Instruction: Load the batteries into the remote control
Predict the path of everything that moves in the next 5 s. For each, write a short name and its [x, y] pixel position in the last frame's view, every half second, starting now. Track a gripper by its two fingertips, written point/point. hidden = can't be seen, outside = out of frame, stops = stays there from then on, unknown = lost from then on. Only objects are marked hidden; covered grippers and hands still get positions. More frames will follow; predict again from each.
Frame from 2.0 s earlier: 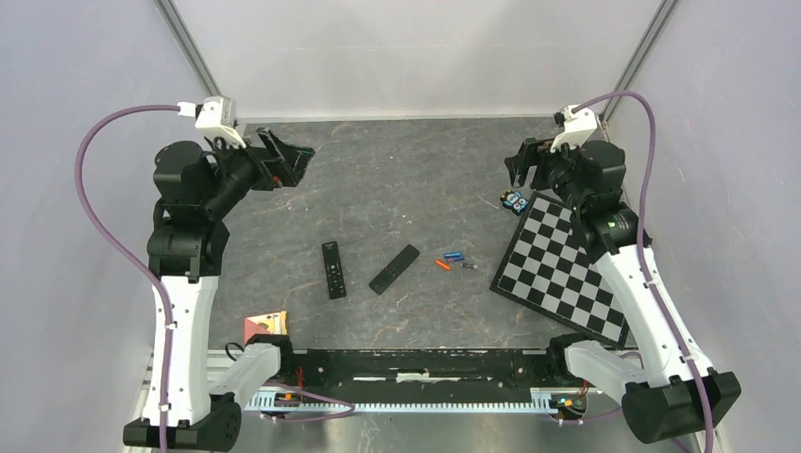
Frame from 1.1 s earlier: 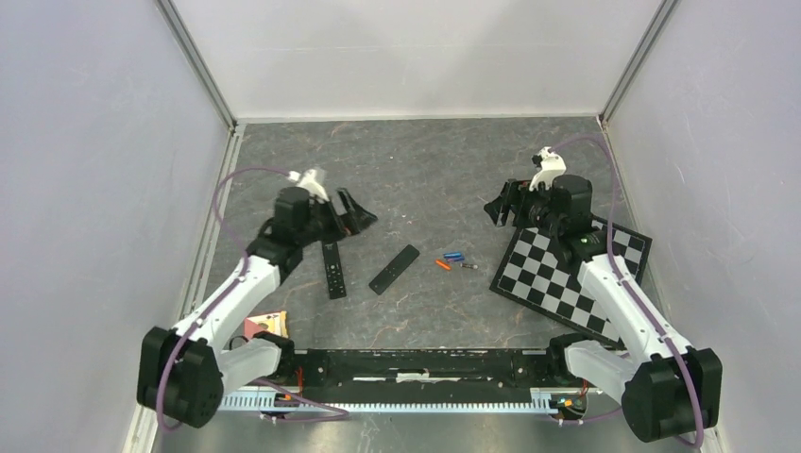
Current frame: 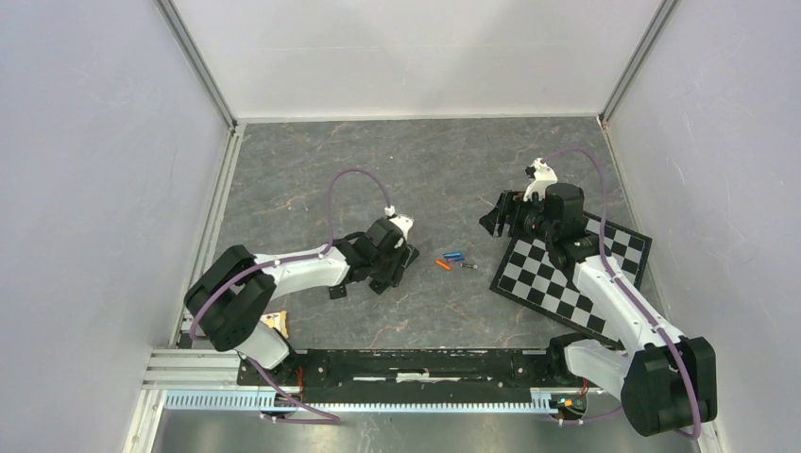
plain black remote control: [394, 269] [394, 269] [403, 270] [405, 265] [410, 259] [422, 227] [432, 221] [437, 217] [433, 226] [441, 235] [446, 245]
black battery cover: [408, 255] hidden [416, 255] [417, 249] [419, 242] [433, 213] hidden hidden [449, 217] [455, 226] [465, 234]
robot's left gripper: [383, 268]/[400, 277] [393, 269]/[404, 276] [396, 269]/[407, 276] [400, 263]/[411, 270] [395, 253]/[417, 269] [408, 227]/[427, 252] [411, 211]/[422, 233] [419, 218]/[420, 220] [421, 227]/[422, 229] [444, 250]/[445, 251] [443, 259]/[444, 260]
robot's right gripper: [481, 220]/[504, 219] [473, 230]/[493, 228] [428, 251]/[442, 251] [419, 256]/[425, 259] [418, 245]/[418, 245] [433, 212]/[433, 212] [439, 219]/[439, 219] [441, 210]/[443, 213] [465, 195]/[485, 210] [452, 211]/[467, 182] [456, 251]/[456, 220]

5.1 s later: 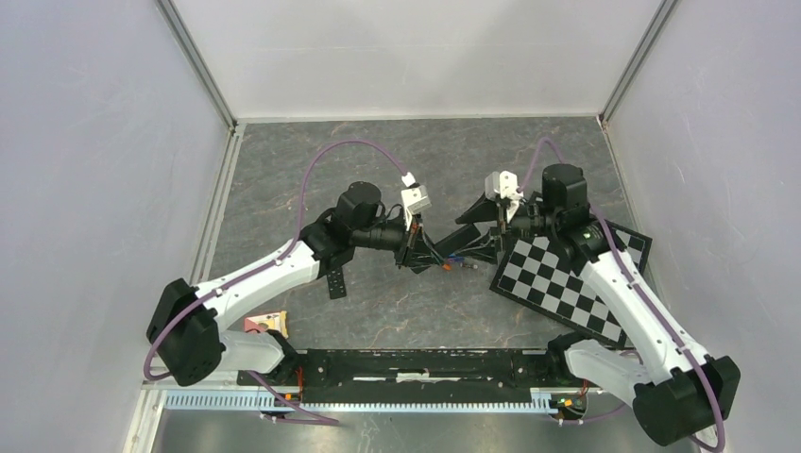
plain black remote control: [447, 247] [446, 229] [441, 201] [436, 183] [431, 183] [426, 184] [421, 186] [420, 189] [419, 191] [418, 195] [420, 198]
black battery cover: [466, 235] [464, 222] [461, 201] [457, 189] [452, 191] [446, 194] [440, 197] [435, 201] [431, 205] [429, 210] [431, 213]
robot's left gripper: [443, 259]/[444, 260] [436, 248]/[440, 261] [400, 194]/[422, 210] [398, 187]/[410, 186] [420, 181]/[423, 177] [426, 177]/[427, 176] [421, 192]/[422, 191] [414, 197]/[416, 196] [415, 195]/[417, 195] [421, 194]/[423, 194] [415, 192]/[417, 191]
robot's right gripper: [455, 250]/[455, 223] [452, 240]/[452, 239] [449, 209]/[450, 207] [462, 185]/[463, 184] [448, 192]/[448, 192] [441, 191]/[441, 191] [433, 206]/[435, 208] [442, 218]/[450, 225] [434, 209]/[453, 204] [427, 222]/[440, 201] [434, 223]/[443, 211]

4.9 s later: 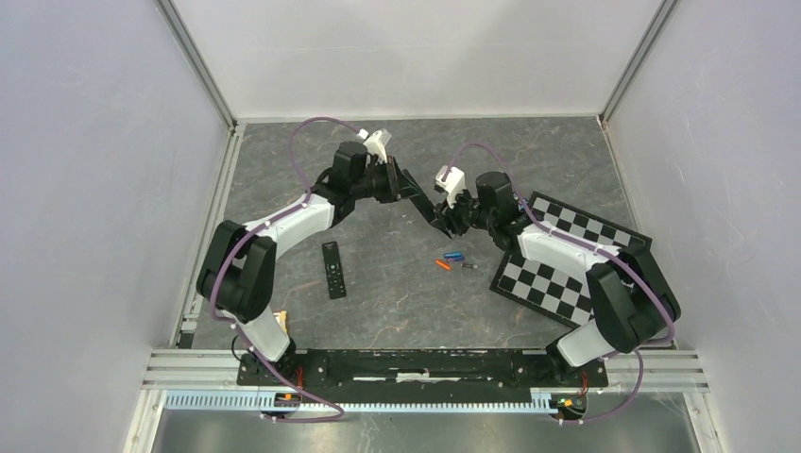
plain black remote control: [419, 198] [422, 199] [425, 200] [419, 203] [407, 202] [394, 197] [393, 191] [393, 191] [403, 214] [402, 215] [404, 206]
black battery cover: [431, 213] [433, 214] [436, 216] [441, 227] [432, 239] [408, 250] stops
robot's left gripper: [417, 192]/[419, 191] [420, 194]/[422, 194] [424, 193]/[426, 193] [414, 198]/[417, 197] [411, 198]/[413, 198] [397, 195]/[399, 195] [405, 190]/[408, 190] [392, 187]/[393, 188] [406, 211]/[406, 212] [407, 213]/[405, 219] [405, 196]/[403, 200]
robot's right gripper: [433, 222]/[440, 210] [430, 233]/[444, 211] [434, 229]/[441, 219] [435, 233]/[446, 217] [429, 222]/[446, 204] [431, 213]/[452, 201] [441, 222]/[455, 214] [441, 247]/[450, 239] [420, 236]/[434, 208] [412, 237]/[412, 237] [410, 228]/[410, 228]

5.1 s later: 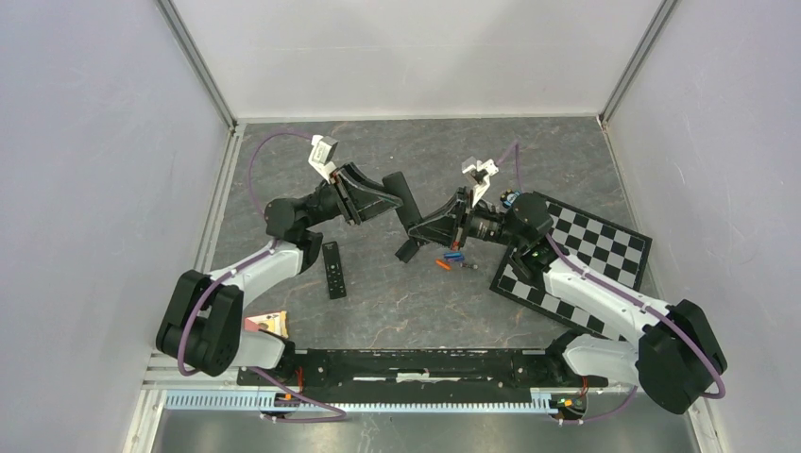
plain black remote control: [404, 205] [398, 202] [392, 198] [382, 204] [379, 206] [375, 206] stops
purple-blue battery: [456, 259] [456, 259] [456, 259] [456, 259] [456, 259] hidden hidden [462, 260] [468, 258] [479, 255] [481, 254]
robot's left gripper: [405, 195]/[403, 199] [410, 195]/[408, 198] [404, 192]/[404, 192] [384, 197]/[384, 197] [382, 196]/[383, 196] [378, 197]/[378, 197] stops
robot's right gripper: [410, 227]/[410, 227] [407, 225]/[407, 225] [412, 230]/[425, 217] [457, 235]/[473, 233] [446, 256]/[456, 252] [446, 252]/[457, 244] [450, 257]/[459, 248] [454, 254]/[466, 244] [460, 251]/[463, 249] [473, 245]/[485, 243] [452, 242]/[462, 229]

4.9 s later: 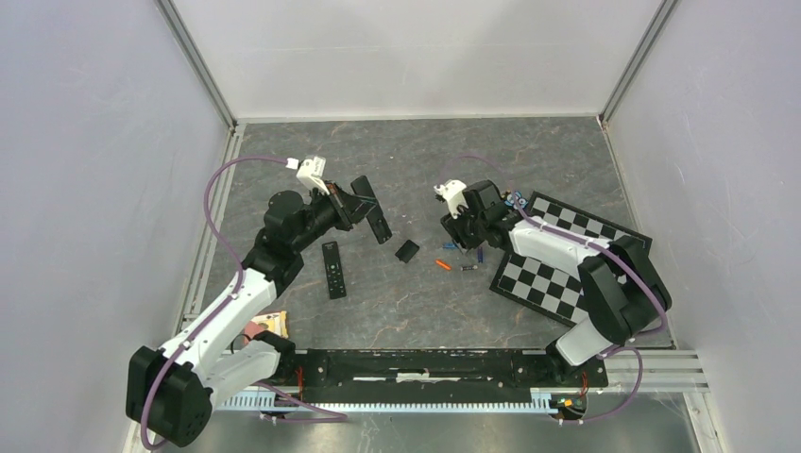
plain black remote control: [370, 209] [368, 209] [367, 209] [371, 207] [382, 203] [393, 198] [397, 196] [397, 196] [397, 196] [397, 193] [397, 188]
light blue battery: [451, 245] hidden hidden hidden hidden [413, 219] [411, 218] [410, 218] [409, 218] [411, 216] hidden
robot's left gripper: [374, 199]/[374, 199] [369, 199]/[369, 199] [369, 198]/[369, 198] [373, 195]/[373, 195] [394, 192]/[394, 192] [400, 186]/[400, 186] [401, 186]/[401, 186] [402, 186]/[402, 186] [402, 185]/[402, 185] [401, 182]/[401, 182] [400, 176]/[400, 176]
robot's right gripper: [455, 242]/[466, 232] [445, 245]/[451, 232] [450, 240]/[451, 238] [449, 225]/[449, 225] [435, 204]/[436, 204] [416, 214]/[417, 214] [408, 214]/[409, 214] [407, 219]/[412, 214] [403, 217]/[416, 203] [416, 203]/[439, 196] [407, 204]/[420, 210]

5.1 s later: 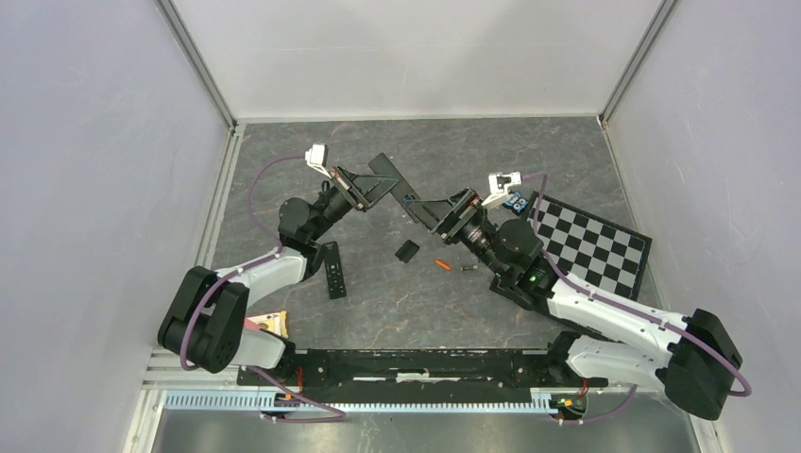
plain black remote control: [397, 188] [396, 187] [396, 186] [394, 185] [395, 186] [396, 186] [396, 186] [396, 186] [396, 186] [400, 191] [416, 216]
light blue battery: hidden hidden hidden hidden hidden [412, 209] [411, 207] [411, 206] [412, 206] [414, 212] [423, 238]
robot's left gripper: [400, 176]/[400, 176] [399, 175]/[399, 175] [400, 176]/[400, 176] [398, 174]/[398, 174] [397, 173]/[397, 173] [399, 175]/[399, 175] [399, 175]/[399, 175] [398, 173]/[398, 173] [398, 173]/[398, 173] [401, 179]/[401, 179] [423, 213]/[424, 213]
robot's right gripper: [407, 202]/[419, 209] [400, 196]/[409, 204] [397, 193]/[402, 200] [397, 194]/[400, 198] [396, 193]/[398, 197] [409, 194]/[413, 199] [409, 204]/[410, 205] [408, 207]/[413, 213] [418, 202]/[425, 205] [417, 203]/[430, 204] [425, 229]/[443, 219]

